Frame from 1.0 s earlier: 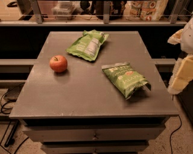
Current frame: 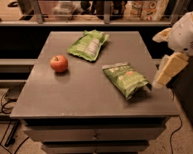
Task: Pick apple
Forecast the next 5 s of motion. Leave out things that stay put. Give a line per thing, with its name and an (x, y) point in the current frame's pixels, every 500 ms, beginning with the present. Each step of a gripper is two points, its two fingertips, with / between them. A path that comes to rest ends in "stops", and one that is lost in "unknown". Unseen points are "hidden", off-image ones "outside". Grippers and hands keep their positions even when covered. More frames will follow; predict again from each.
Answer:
robot gripper: (156, 86)/(154, 39) (134, 82)/(130, 38) (130, 83)/(126, 39) (105, 83)/(101, 40) (79, 80)/(77, 41) (78, 80)/(77, 42) (70, 78)/(74, 42) (62, 75)/(66, 40) (55, 74)/(59, 42) (53, 74)/(57, 47) (53, 71)/(56, 55)

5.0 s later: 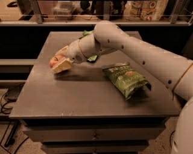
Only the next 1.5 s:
red apple: (58, 64) (63, 51) (68, 38) (71, 29)
robot gripper: (53, 71)/(56, 55) (58, 59)/(60, 41) (62, 48)/(65, 27) (65, 40)/(68, 18)

